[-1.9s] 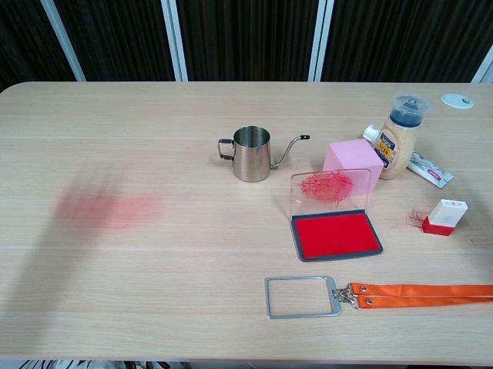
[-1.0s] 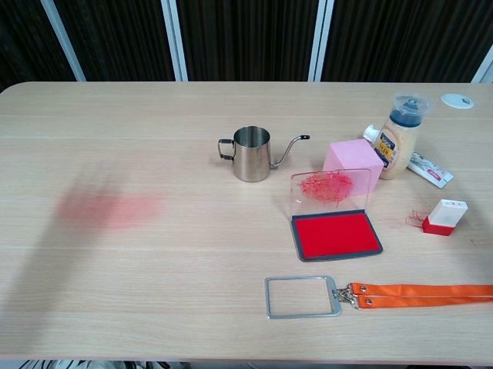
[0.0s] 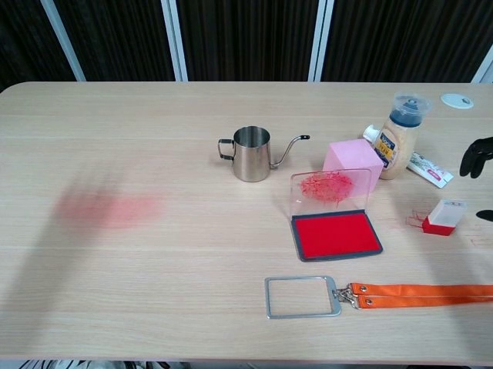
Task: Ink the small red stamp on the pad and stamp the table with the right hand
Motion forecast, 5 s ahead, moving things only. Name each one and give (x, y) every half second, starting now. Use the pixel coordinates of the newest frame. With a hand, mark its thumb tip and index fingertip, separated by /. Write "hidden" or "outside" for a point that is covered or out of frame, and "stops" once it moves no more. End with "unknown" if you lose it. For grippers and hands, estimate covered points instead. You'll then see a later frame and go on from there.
small red and white stamp: (444, 218) (444, 218) (444, 218) (444, 217) (444, 217) (444, 216) (442, 212) (428, 206) (391, 211) (353, 219) (344, 224)
right robot hand: (477, 214)/(463, 175) (456, 222)/(447, 190) (447, 222)/(442, 198) (441, 220)/(438, 202) (438, 219)/(436, 205) (439, 219)/(437, 205) (438, 214)/(435, 201) (426, 209)/(420, 196) (390, 216)/(382, 201) (350, 224)/(343, 208) (341, 228)/(334, 213)

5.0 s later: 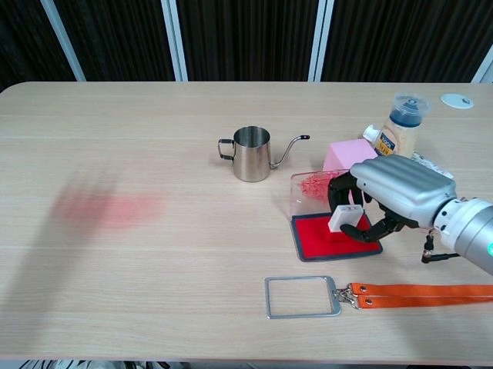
small red and white stamp: (344, 224) (340, 229) (339, 229) (339, 229) (338, 230) (347, 218) (382, 198) (419, 207) (426, 212) (423, 213) (424, 216)
right robot hand: (341, 228)/(334, 213) (337, 234)/(330, 218) (337, 233)/(329, 218) (336, 233)/(329, 218) (335, 234)/(328, 219) (344, 222)/(337, 208) (380, 203)/(373, 188) (417, 211)/(411, 197) (424, 215)/(418, 202) (420, 216)/(416, 203) (422, 220)/(418, 206)

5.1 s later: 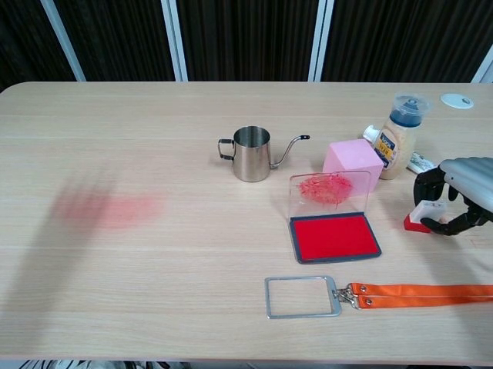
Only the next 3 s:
right robot hand: (422, 221)/(418, 207) (424, 227)/(427, 213) (426, 225)/(430, 210) (427, 224)/(424, 203) (431, 227)/(413, 178) (465, 207)/(439, 132) outside

